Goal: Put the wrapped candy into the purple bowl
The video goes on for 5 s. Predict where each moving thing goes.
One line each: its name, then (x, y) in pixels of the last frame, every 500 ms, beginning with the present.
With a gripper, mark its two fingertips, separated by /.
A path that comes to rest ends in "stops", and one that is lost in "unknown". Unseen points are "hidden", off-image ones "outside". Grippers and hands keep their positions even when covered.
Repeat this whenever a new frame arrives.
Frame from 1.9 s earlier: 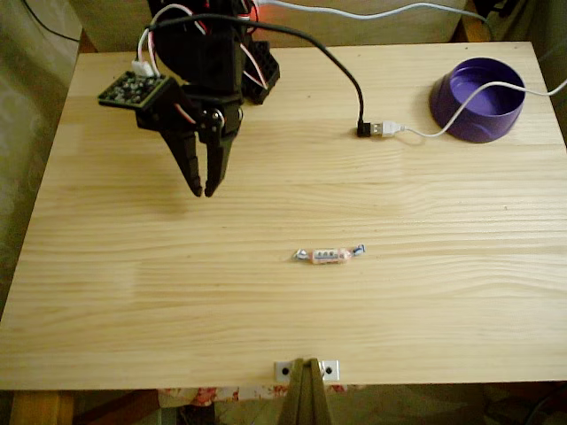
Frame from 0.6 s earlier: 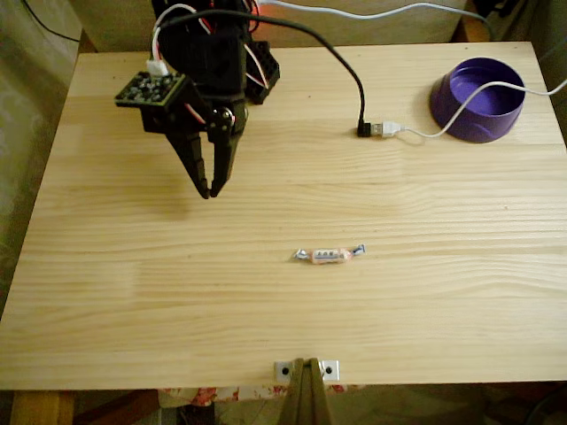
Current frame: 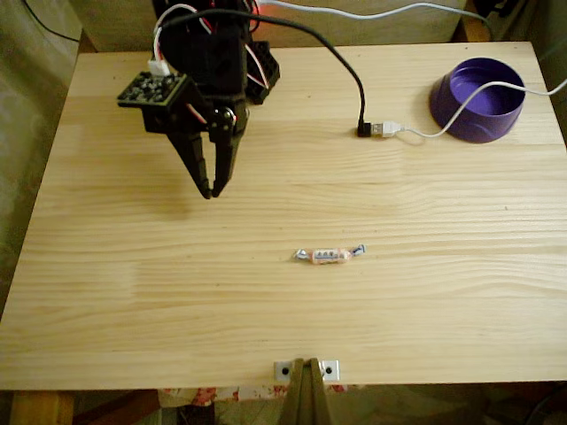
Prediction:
gripper: (211, 199)/(213, 199) (201, 198)/(203, 198) (204, 204)/(206, 204) (210, 211)/(213, 210) (219, 204)/(221, 203) (272, 219)/(280, 208) (310, 265)/(315, 242) (318, 273)/(322, 247) (329, 263)/(332, 237) (334, 267)/(338, 242) (330, 266)/(334, 241)

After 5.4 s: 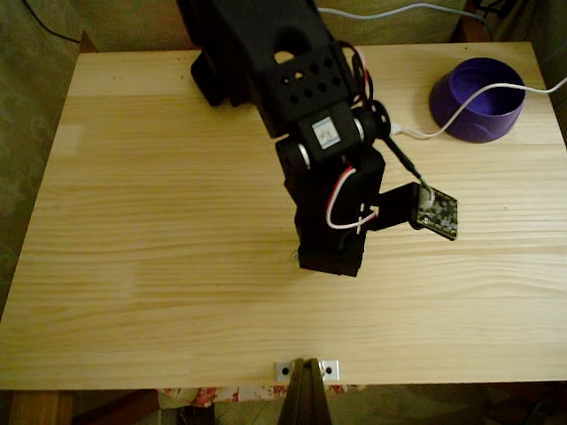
wrapped candy: (330, 256) (330, 258) (351, 253) (454, 223) hidden hidden (517, 57) (519, 61) (487, 90) (479, 97) (479, 97)
gripper: (328, 263)/(331, 244) (321, 262)/(323, 251) (323, 262)/(326, 252) (430, 226)/(439, 215) outside outside (513, 70)/(513, 60) (511, 76)/(511, 66) (512, 77)/(512, 60) (515, 118)/(515, 116) (283, 231)/(286, 230)

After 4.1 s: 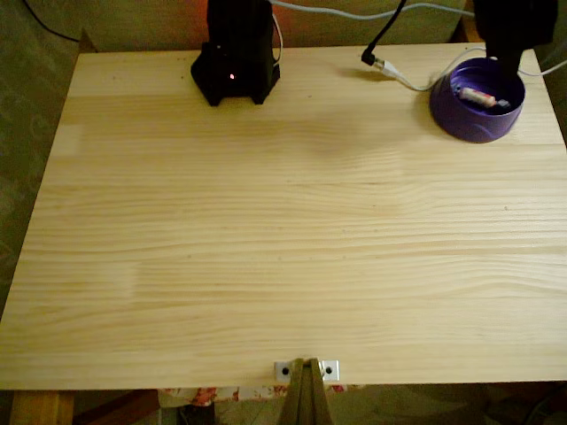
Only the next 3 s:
gripper: (511, 80)/(511, 70) (496, 144)/(497, 142) (233, 228)/(235, 228) (193, 200)/(195, 200) stops

